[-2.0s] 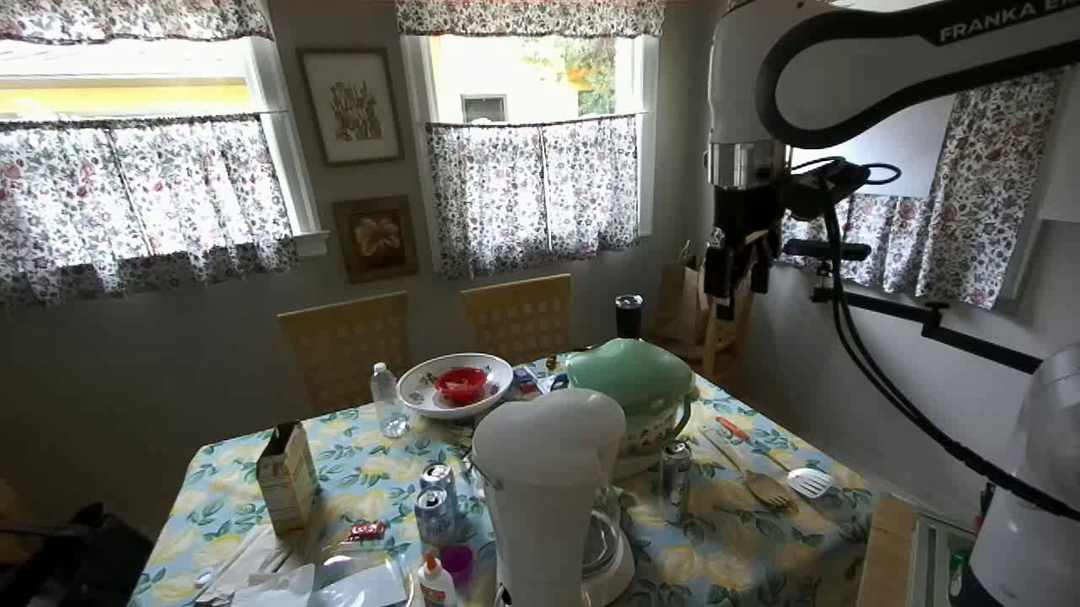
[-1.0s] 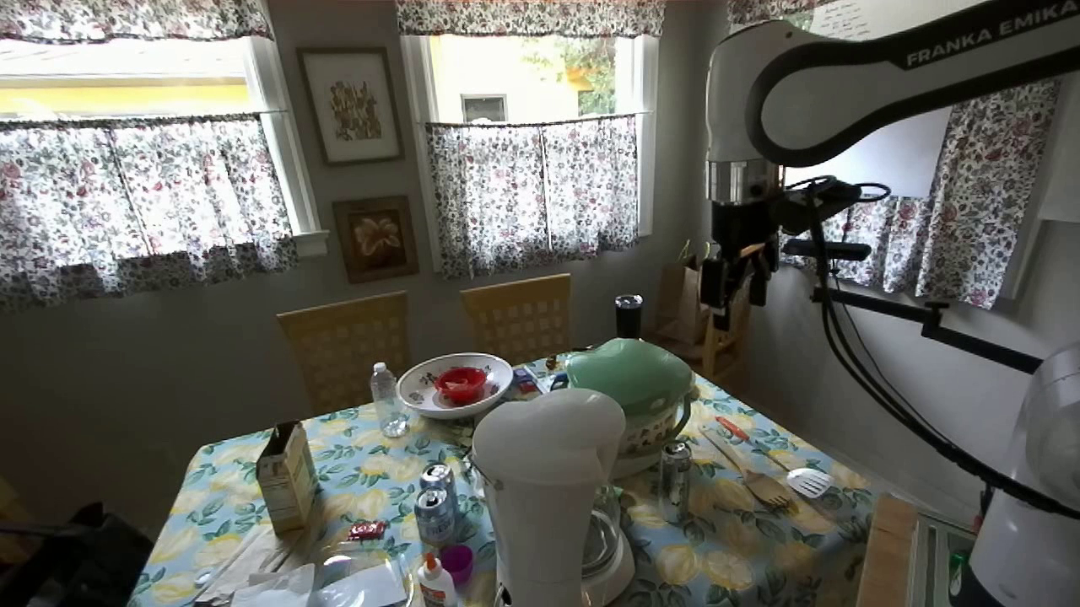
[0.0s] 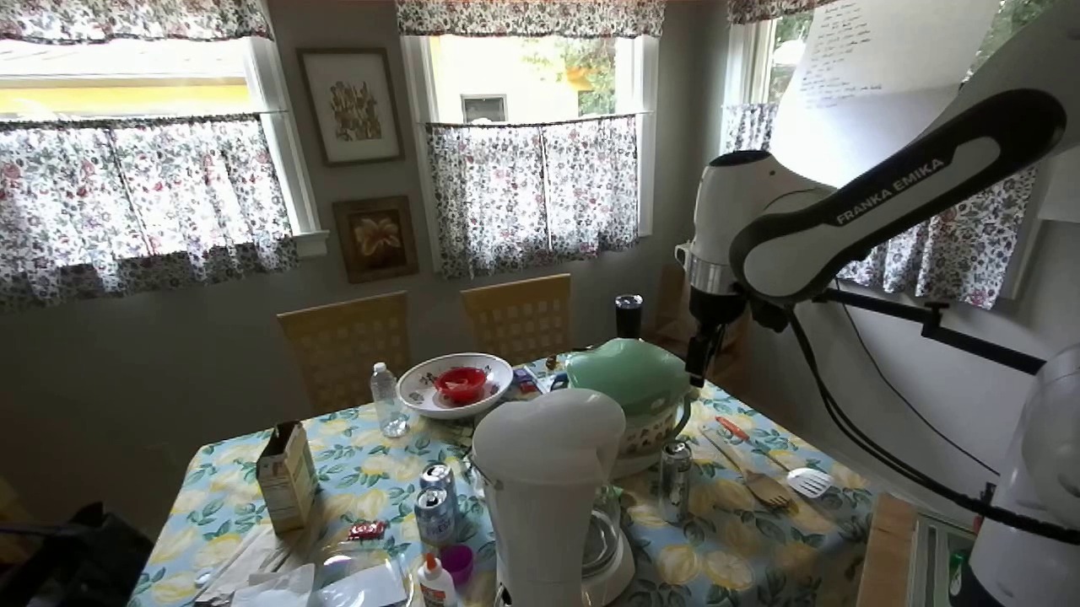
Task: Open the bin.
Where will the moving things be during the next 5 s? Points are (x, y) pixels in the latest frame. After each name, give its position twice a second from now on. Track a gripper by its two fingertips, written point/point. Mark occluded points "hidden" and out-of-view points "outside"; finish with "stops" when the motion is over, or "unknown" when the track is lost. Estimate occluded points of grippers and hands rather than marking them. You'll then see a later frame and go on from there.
gripper: (713, 352)/(697, 382) (713, 354)/(696, 384) (698, 355)/(687, 387) (680, 360)/(677, 395) (678, 360)/(679, 398) (679, 365)/(680, 404) (678, 364)/(676, 404) (675, 369)/(672, 408) (673, 368)/(669, 406) (667, 364)/(659, 401) (667, 374)/(658, 410)

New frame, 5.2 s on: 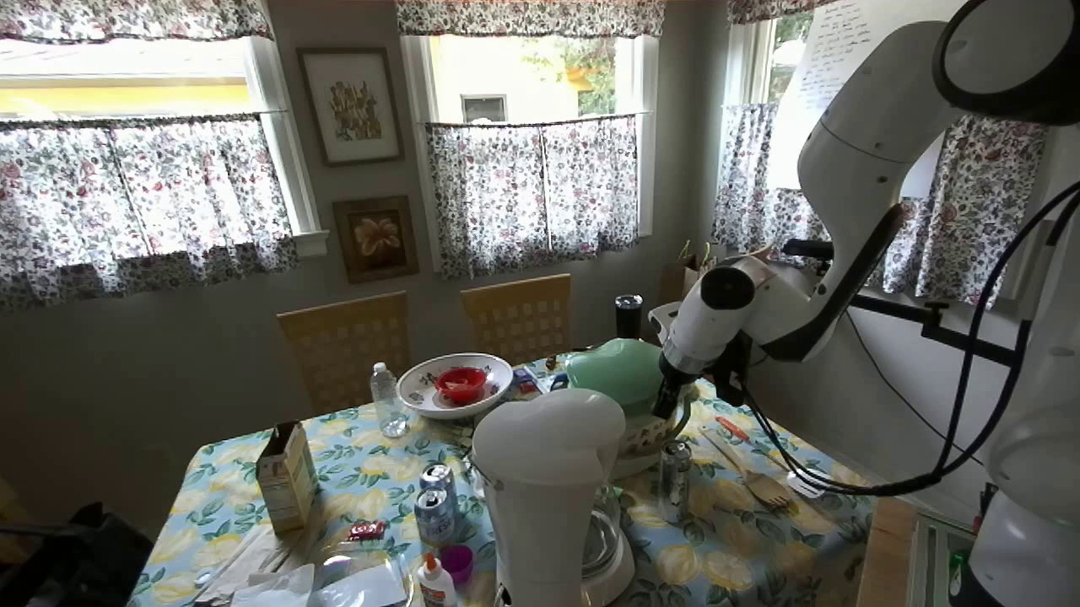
gripper: (666, 376)/(657, 413) (663, 377)/(653, 414) (661, 380)/(652, 418) (660, 380)/(651, 418) (660, 379)/(649, 417) (660, 379)/(649, 417) (659, 377)/(648, 415) (660, 371)/(648, 408) (658, 361)/(646, 397) (655, 351)/(644, 388) (653, 340)/(641, 376)

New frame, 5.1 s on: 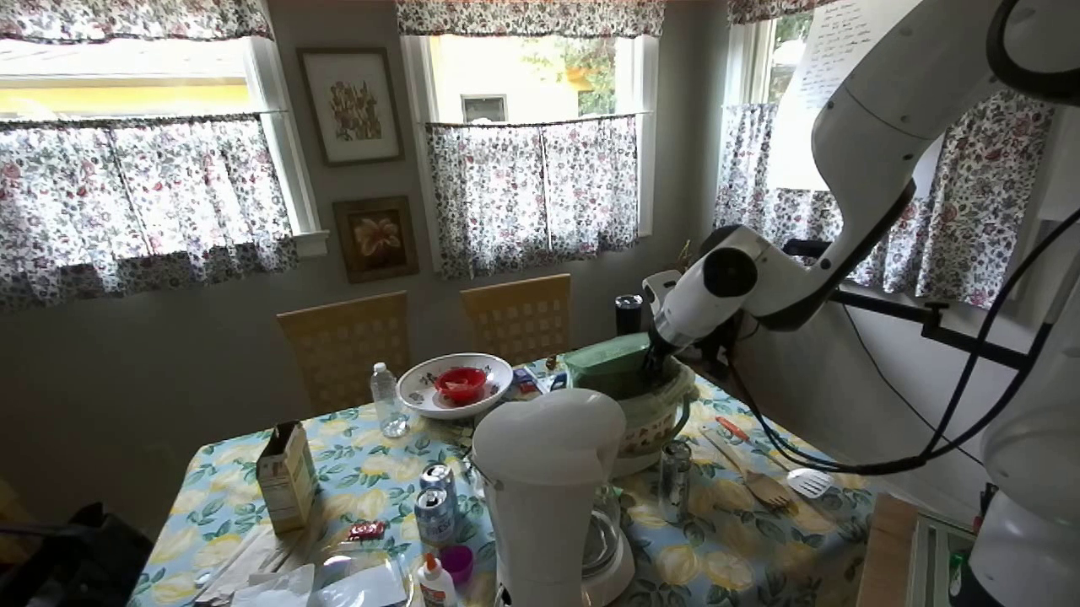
green bin lid: (624, 354) (623, 347) (620, 335) (615, 323) (611, 317) (606, 313) stops
gripper: (653, 337)/(641, 374) (651, 324)/(638, 360) (645, 301)/(630, 337) (637, 278)/(622, 314) (632, 262)/(617, 298) (625, 261)/(610, 296) (617, 258)/(602, 293) (612, 257)/(597, 291) (607, 257)/(592, 291) (607, 262)/(590, 295) (611, 250)/(593, 284)

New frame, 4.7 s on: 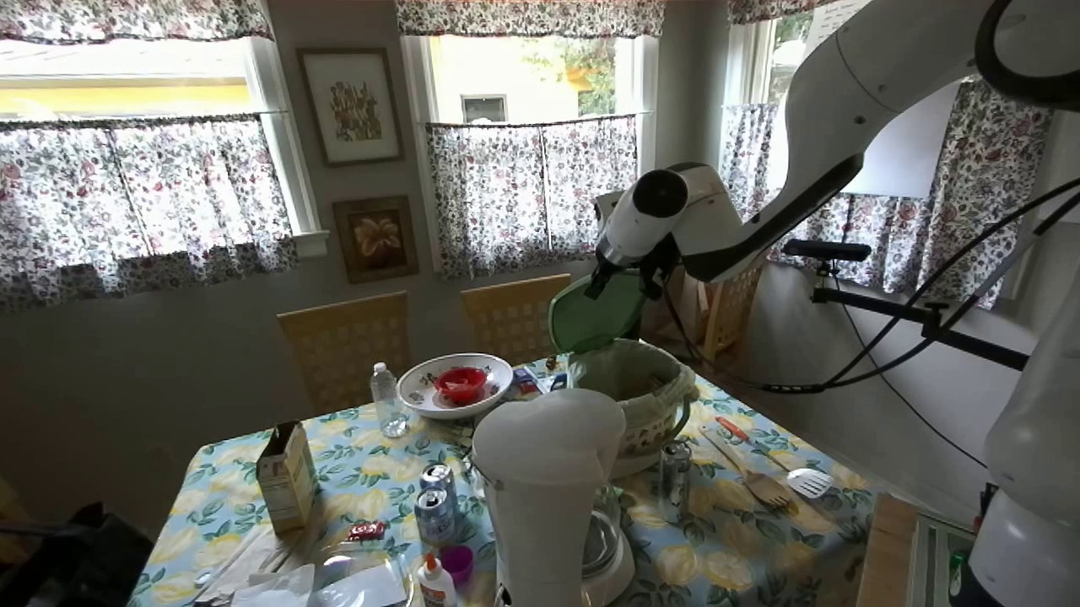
gripper: (608, 256)/(590, 290) (620, 257)/(601, 292) (636, 303)/(617, 335) (659, 341)/(638, 370) (688, 364)/(669, 393) (705, 392)/(692, 420) (699, 406)/(690, 434) (691, 423)/(687, 452) (677, 426)/(677, 455) (669, 438)/(670, 466) (671, 452)/(671, 471)

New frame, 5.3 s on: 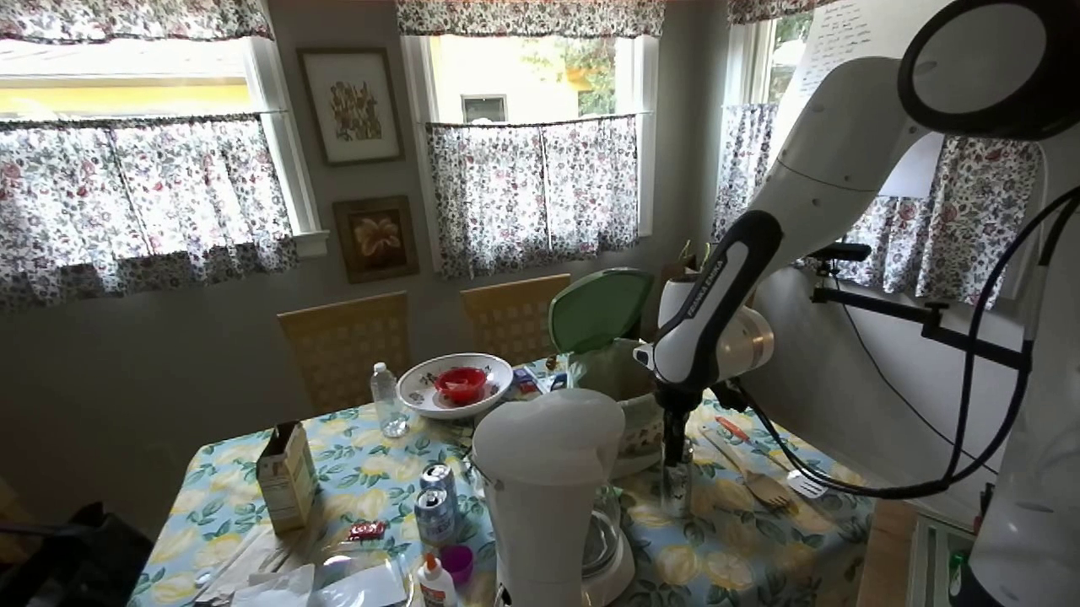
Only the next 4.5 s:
silver drink can: (677, 481) (664, 439) (654, 398) (647, 365) (639, 343) (634, 341) hidden hidden hidden hidden
gripper: (669, 449)/(670, 466) (658, 407)/(658, 425) (654, 367)/(653, 384) (650, 332)/(647, 348) (644, 311)/(639, 327) (636, 317)/(630, 333) (630, 322)/(623, 342) (628, 314)/(618, 342) (647, 324)/(629, 347) (664, 328)/(641, 349)

